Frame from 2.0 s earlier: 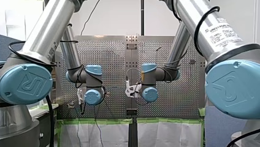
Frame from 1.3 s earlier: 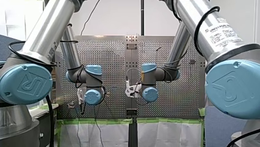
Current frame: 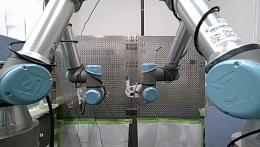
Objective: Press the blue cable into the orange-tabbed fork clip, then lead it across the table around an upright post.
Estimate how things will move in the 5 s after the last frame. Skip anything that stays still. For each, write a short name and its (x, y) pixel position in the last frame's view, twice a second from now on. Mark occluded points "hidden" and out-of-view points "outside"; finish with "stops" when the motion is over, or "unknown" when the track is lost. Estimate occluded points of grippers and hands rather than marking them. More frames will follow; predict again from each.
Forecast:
robot's right gripper: (139, 87) (139, 87) (139, 87) (139, 87) (139, 87) (139, 87) (139, 86) (140, 86) (144, 100) (145, 107) (145, 92)

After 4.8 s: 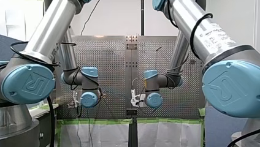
robot's left gripper: (98, 92) (96, 83) (94, 85) (87, 94) (91, 101) (91, 106) (91, 103) (91, 102) (92, 102) stops
robot's right gripper: (146, 99) (140, 83) (138, 90) (137, 92) (137, 100) (138, 104) (139, 103) (141, 103) (142, 103) (144, 103) (146, 102)

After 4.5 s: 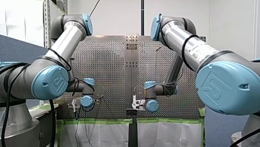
blue cable: (90, 117) (90, 117) (90, 117) (90, 116) (91, 116) (91, 117) (93, 117) (94, 118) (95, 117) stops
robot's left gripper: (92, 101) (91, 100) (92, 99) (91, 98) (91, 99) (92, 102) (94, 106) (93, 109) (93, 106) (96, 95) (96, 95)
robot's right gripper: (144, 103) (146, 102) (147, 100) stops

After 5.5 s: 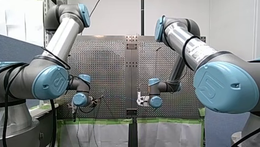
robot's left gripper: (95, 103) (96, 100) (96, 100) (95, 101) (97, 101) (101, 99) (105, 97) (107, 97) (108, 96) stops

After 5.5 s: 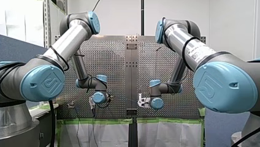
blue cable: (95, 117) (95, 117) (95, 117) (95, 117) (95, 116) (96, 113) (98, 109) (99, 105) (100, 103) (100, 101) (101, 99)
robot's left gripper: (109, 98) (109, 97) (108, 97) (109, 97) (111, 97) (116, 88) (117, 77) (119, 71) (119, 62) (121, 58) (121, 54)
robot's right gripper: (149, 101) (149, 101) (149, 101) (149, 102) (150, 102) (152, 96) (151, 83) (150, 69) (150, 61) (149, 56) (148, 49)

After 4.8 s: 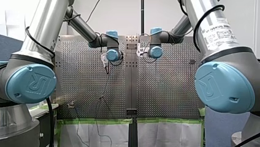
blue cable: (100, 100) (101, 97) (102, 95) (103, 93) (104, 92) (106, 91) (107, 90) (108, 89) stops
robot's left gripper: (121, 55) (122, 51) (124, 44) (127, 38) (131, 37) (138, 42) (143, 44) (144, 40) (145, 46) (145, 50) (146, 54)
robot's right gripper: (148, 52) (149, 44) (151, 41) (156, 38) (163, 38) (169, 38) (174, 39) (177, 42) (178, 48) (177, 56) (176, 61)

